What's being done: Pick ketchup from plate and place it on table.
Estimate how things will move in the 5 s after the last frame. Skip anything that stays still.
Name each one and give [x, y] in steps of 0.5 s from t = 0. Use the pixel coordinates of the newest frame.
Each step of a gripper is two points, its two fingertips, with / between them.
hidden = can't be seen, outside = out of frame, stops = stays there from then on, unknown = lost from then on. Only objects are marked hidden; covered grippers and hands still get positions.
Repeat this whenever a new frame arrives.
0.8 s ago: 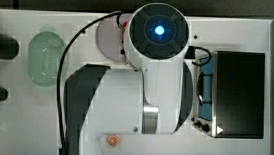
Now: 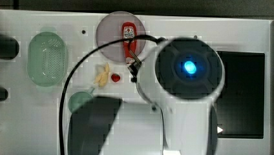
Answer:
red ketchup bottle: [129, 42] hidden hidden hidden hidden hidden [128, 40] hidden [134, 40] [142, 43] [150, 64]
gripper: [159, 98]/[139, 75] [144, 73]/[126, 56] [138, 65]/[119, 55] [139, 57]/[121, 53] [137, 51]/[120, 48] [137, 45]/[120, 44] [134, 41]/[122, 40] [134, 38]/[121, 37] [136, 40]/[122, 38] [154, 41]/[136, 37] [162, 68]/[146, 64]

